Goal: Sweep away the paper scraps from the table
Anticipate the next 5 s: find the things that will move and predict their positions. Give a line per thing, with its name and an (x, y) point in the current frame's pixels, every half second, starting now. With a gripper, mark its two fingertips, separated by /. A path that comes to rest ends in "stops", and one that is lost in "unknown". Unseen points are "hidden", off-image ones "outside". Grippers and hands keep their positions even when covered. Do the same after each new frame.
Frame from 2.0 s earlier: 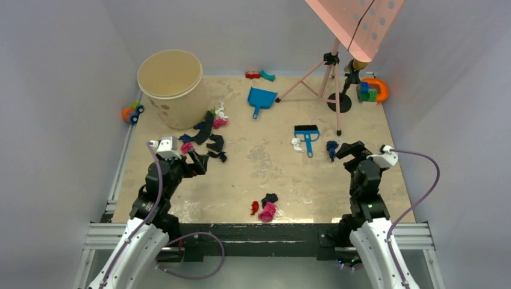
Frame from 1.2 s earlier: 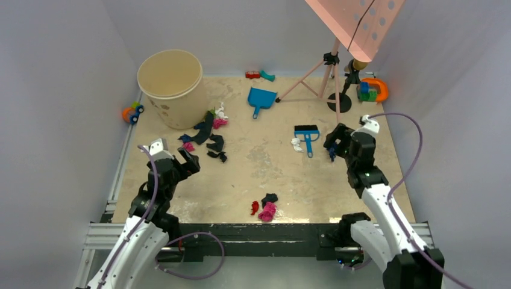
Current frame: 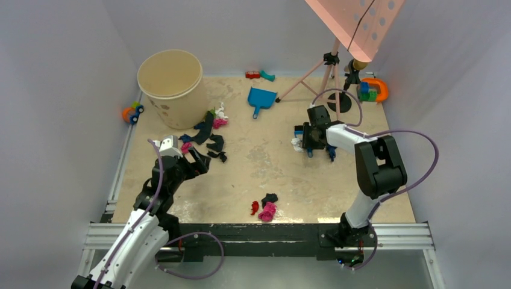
blue hand brush: (307, 137) (311, 132) (279, 129) (260, 135) (254, 133) (253, 118) (252, 111) (252, 112) (259, 111) (283, 118) (310, 137)
robot's left gripper: (190, 163)/(209, 158) (193, 164)/(212, 159) (222, 149)/(234, 141) (243, 138)/(252, 131) (252, 135)/(253, 135) (248, 114)/(248, 114) (247, 110)/(247, 110) (247, 111)/(247, 111) (247, 114)/(245, 108) (218, 104)/(227, 94) (237, 102)/(257, 98)
robot's right gripper: (305, 147)/(312, 147) (312, 143)/(313, 143) (285, 144)/(286, 143) (268, 151)/(269, 151) (256, 157)/(269, 148) (264, 144)/(278, 142) (267, 133)/(272, 132) (262, 127)/(264, 127) (263, 126)/(264, 126) (304, 130)/(305, 130) (318, 148)/(319, 148)

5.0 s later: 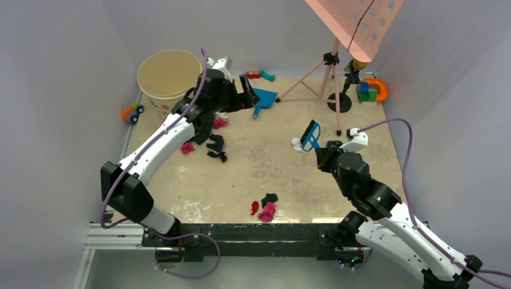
blue hand brush: (312, 138) (311, 145) (313, 143) (313, 143) (313, 142) (312, 143) (308, 143) (305, 143) stops
blue dustpan: (261, 101) (261, 101) (261, 101) (262, 101) (257, 101) (252, 116) (252, 131) (252, 147) stops
robot's left gripper: (237, 102)/(258, 98) (240, 108)/(260, 107) (252, 105)/(269, 105) (257, 112)/(262, 111) (252, 115)/(255, 114) (245, 130)/(248, 130) (242, 161)/(247, 161) (228, 156)/(249, 159) (216, 150)/(238, 151) (234, 156)/(251, 160) (240, 155)/(253, 158)

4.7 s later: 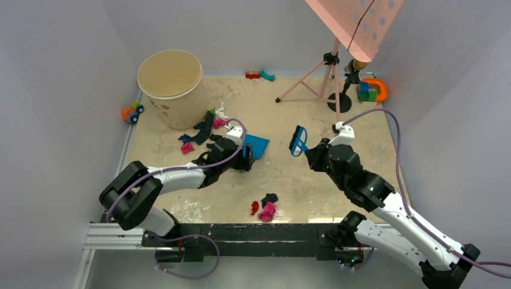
blue hand brush: (301, 143) (302, 143) (303, 144) hidden (335, 153) (315, 150) (292, 140) (278, 164) (264, 204) (266, 181) (270, 168)
blue dustpan: (253, 148) (253, 148) (254, 148) (252, 142) (243, 140) (238, 142) (235, 143) (225, 140) (212, 137) stops
white paper scrap: (296, 144) (296, 144) (296, 144) (296, 144) (296, 144) (289, 144) (273, 144) (267, 144) (267, 144) hidden (267, 144)
red paper scrap: (255, 208) (255, 208) (255, 208) (255, 208) (255, 208) (255, 208) (255, 208) (255, 208) (255, 208) hidden (267, 178)
pink paper scrap: (267, 212) (267, 212) (267, 212) (267, 212) (267, 212) (267, 212) (267, 212) (267, 212) (267, 212) (279, 200) (283, 196)
black paper scrap: (269, 199) (269, 199) (269, 199) (269, 199) (269, 199) (269, 199) (269, 199) hidden hidden (283, 180) (283, 180)
robot's left gripper: (239, 154)/(253, 159) (242, 156)/(253, 159) (243, 158)/(249, 159) (241, 156)/(245, 157) (230, 150)/(234, 151) (225, 160)/(230, 161) (224, 156)/(228, 157) (216, 152)/(220, 153) (205, 152)/(209, 152) stops
robot's right gripper: (308, 151)/(308, 151) (309, 151)/(309, 151) (310, 152)/(310, 152) (320, 148)/(321, 148) (329, 148)/(329, 148) (327, 150)/(328, 149) (293, 138)/(294, 137) (270, 172)/(270, 172) (264, 207)/(264, 206) (269, 182)/(270, 181) (276, 157)/(277, 156)

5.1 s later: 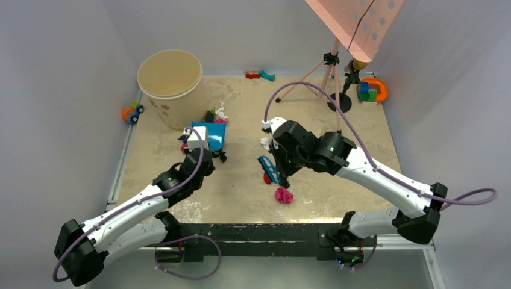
blue hand brush: (271, 168) (284, 194) (287, 184) (274, 165) (267, 169) (282, 156) (299, 139) (302, 139) (301, 139) (293, 141) (286, 142)
blue dustpan: (208, 137) (209, 137) (210, 137) (210, 137) (209, 137) (210, 138) (220, 146) (238, 163) (250, 177) (254, 176) (257, 174)
red paper scrap: (267, 178) (267, 178) (267, 178) (267, 178) (271, 175) (278, 170) stops
pink paper scrap: (283, 196) (283, 195) (281, 177) (279, 161) hidden (282, 161) (281, 160) (281, 160) (279, 161) (272, 164) (266, 167)
black paper scrap: (283, 180) (283, 180) hidden hidden hidden hidden (291, 154) (291, 154) (287, 154) (278, 156) (268, 157)
robot's left gripper: (205, 153)/(209, 153) (206, 153)/(210, 153) (206, 153)/(211, 153) (206, 153)/(211, 153) (206, 153)/(211, 153) (202, 153)/(207, 153) (213, 155)/(217, 156) (226, 169)/(230, 170) (236, 191)/(239, 193) (240, 187)/(244, 189) (246, 178)/(250, 180)
robot's right gripper: (279, 168)/(280, 167) (299, 204)/(299, 204) (293, 190)/(294, 190) (283, 151)/(283, 151) (269, 175)/(270, 174) (277, 154)/(278, 153) (304, 139)/(305, 139) (308, 139)/(308, 139) (301, 140)/(301, 139) (293, 148)/(294, 147) (281, 148)/(282, 148)

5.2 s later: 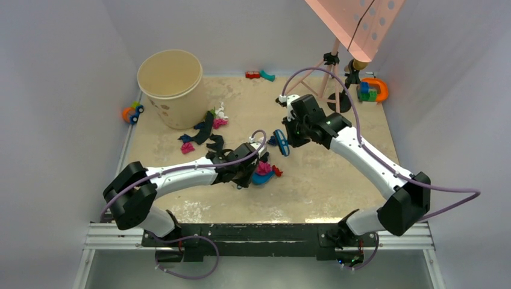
blue hand brush: (283, 142) (276, 140) (264, 142) (266, 136) (285, 124) (274, 136) (262, 143) (266, 134) (265, 129) (256, 145) (257, 149)
blue dustpan: (259, 174) (257, 172) (255, 170) (252, 167) (250, 163) (253, 169) (253, 168) (252, 167) stops
dark blue paper scrap: (274, 141) (270, 145) (265, 151) (261, 157) (266, 148) (266, 148) (258, 152) (257, 152) (257, 154) (257, 157) (254, 157)
pink paper scrap: (263, 168) (261, 167) (257, 166) (251, 167) (248, 165) (251, 171) (252, 168) (252, 167) (251, 170) (249, 170) (245, 168)
black paper scrap: (264, 157) (263, 157) (263, 158) (262, 161) (261, 148) (260, 148) hidden hidden (259, 146) hidden hidden
robot's left gripper: (246, 179)/(249, 181) (244, 180)/(248, 181) (241, 178)/(245, 180) (237, 174)/(241, 176) (234, 172)/(238, 174) (238, 178)/(242, 180) (238, 177)/(242, 179) (238, 173)/(242, 175) (237, 177)/(241, 179) (237, 176)/(241, 178) (236, 173)/(239, 175)
robot's right gripper: (290, 141)/(290, 141) (290, 131)/(291, 130) (266, 142)/(266, 141) (277, 132)/(277, 132) (297, 124)/(297, 124) (278, 135)/(279, 134) (269, 143)/(269, 143) (280, 131)/(280, 130) (271, 126)/(271, 126) (260, 147)/(260, 146) (263, 149)/(263, 149)

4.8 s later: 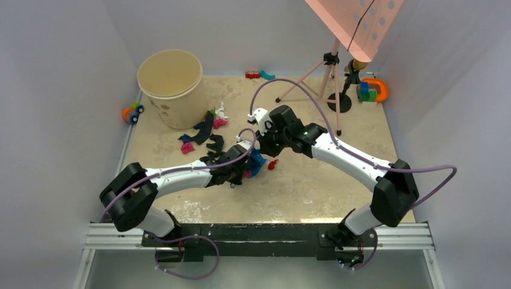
blue hand brush: (257, 152) (256, 142) (278, 117) (295, 134) (294, 140) (292, 143) (290, 145) (283, 140) (289, 156) (284, 163) (244, 145)
blue dustpan: (252, 167) (247, 160) (243, 155) (229, 129) (197, 87) (188, 65) (189, 65) (188, 57) (197, 96) (193, 122) (174, 124)
dark blue paper scrap: (255, 159) (251, 153) (247, 149) (234, 124) (200, 77) (186, 53) hidden hidden hidden hidden hidden
red paper scrap: (273, 164) (273, 164) (273, 164) (273, 164) (273, 164) (273, 164) (273, 164) (273, 164) (273, 164) (270, 164) (256, 163)
pink paper scrap: (247, 171) (242, 162) (238, 160) (229, 136) (198, 90) (183, 65) (179, 69) hidden hidden hidden hidden
robot's left gripper: (237, 175)/(241, 177) (232, 169)/(236, 170) (228, 167)/(232, 168) (217, 147)/(222, 147) (195, 101)/(201, 100) (186, 81)/(189, 78) (190, 78)/(190, 74) (189, 73)/(189, 69) (212, 116)/(216, 115) (184, 142)/(188, 141) (170, 147)/(176, 147)
robot's right gripper: (262, 150)/(262, 150) (267, 142)/(268, 142) (288, 121)/(289, 121) (302, 140)/(302, 139) (301, 147)/(302, 146) (299, 148)/(300, 148) (297, 149)/(298, 149) (290, 144)/(291, 144) (288, 142)/(288, 142) (286, 164)/(287, 164) (257, 141)/(258, 141)

